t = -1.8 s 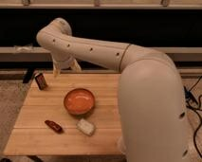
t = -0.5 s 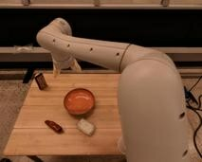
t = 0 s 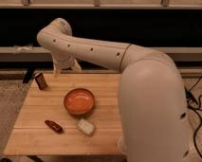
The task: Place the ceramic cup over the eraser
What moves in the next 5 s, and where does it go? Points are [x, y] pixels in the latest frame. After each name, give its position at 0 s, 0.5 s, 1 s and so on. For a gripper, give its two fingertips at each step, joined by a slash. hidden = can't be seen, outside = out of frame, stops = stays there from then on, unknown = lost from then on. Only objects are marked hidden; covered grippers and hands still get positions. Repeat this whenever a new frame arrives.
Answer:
robot's right gripper: [80, 74]/[57, 79] [88, 74]/[65, 78] [95, 75]/[71, 77] [95, 79]/[71, 83] [102, 99]/[75, 100] [122, 120]/[95, 115] [133, 137]/[108, 126] [140, 146]/[114, 131] [140, 146]/[115, 132] [139, 145]/[116, 131] [137, 144]/[114, 131]

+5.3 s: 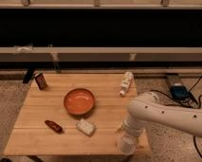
white cup: [128, 143] [125, 142] [120, 128] [107, 101] [95, 77] [82, 66] [74, 65] [66, 67] [53, 68] [47, 69] [44, 69]
robot's right gripper: [134, 144]/[116, 134] [128, 141]/[123, 138] [120, 126]/[118, 125] [106, 99]/[105, 98] [93, 74]/[92, 74] [81, 65]/[79, 65] [73, 64]/[72, 65] [66, 66]/[65, 66] [53, 67]/[52, 67] [45, 67]/[44, 68] [44, 67]/[42, 68]

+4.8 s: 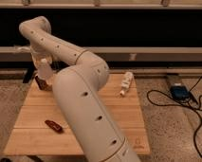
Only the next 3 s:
white cup: [45, 69] [42, 69] [40, 70] [38, 70] [39, 72] [41, 76] [42, 82]
robot's right gripper: [45, 67]/[44, 68] [42, 67]/[41, 67] [40, 67]/[39, 67] [38, 68]/[37, 68] [41, 68]/[34, 72] [47, 70]/[32, 77] [48, 73]/[33, 79]

